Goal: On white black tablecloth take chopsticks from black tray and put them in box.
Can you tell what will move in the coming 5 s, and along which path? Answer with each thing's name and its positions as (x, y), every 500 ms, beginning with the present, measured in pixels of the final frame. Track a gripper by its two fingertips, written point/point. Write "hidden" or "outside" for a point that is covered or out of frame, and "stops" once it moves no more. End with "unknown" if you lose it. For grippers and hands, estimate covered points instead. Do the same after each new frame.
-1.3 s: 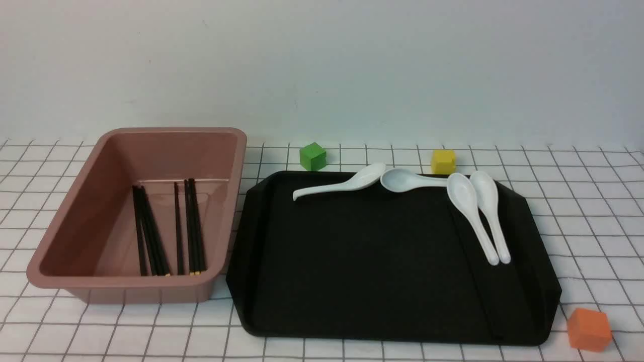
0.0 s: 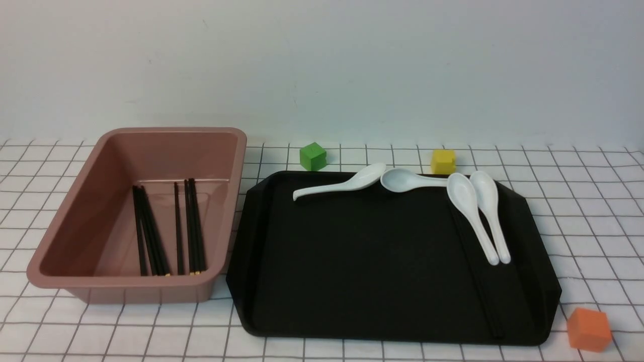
black chopsticks: (477, 271) (477, 271) (477, 271) (477, 271) (477, 271) (451, 241) (285, 166) (157, 227) (164, 227) stops
robot's right gripper: outside outside outside (547, 321)/(550, 321) (478, 293)/(503, 289) (482, 316)/(491, 315) (285, 174)/(295, 173) (191, 227)/(208, 221) (365, 36)/(365, 36) (406, 230)/(407, 229) (409, 232)/(411, 231)

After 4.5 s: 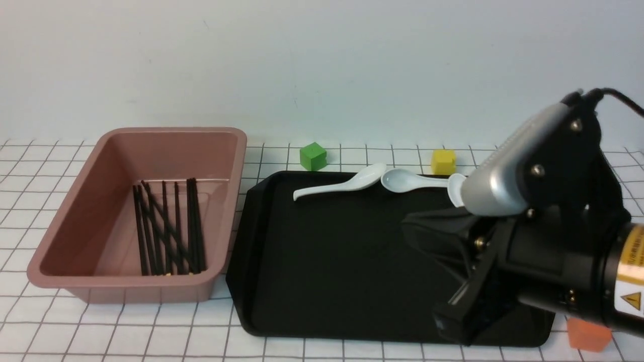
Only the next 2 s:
robot's right gripper: (406, 230)/(407, 229) (409, 232)/(411, 231) (632, 267)/(636, 265) outside outside

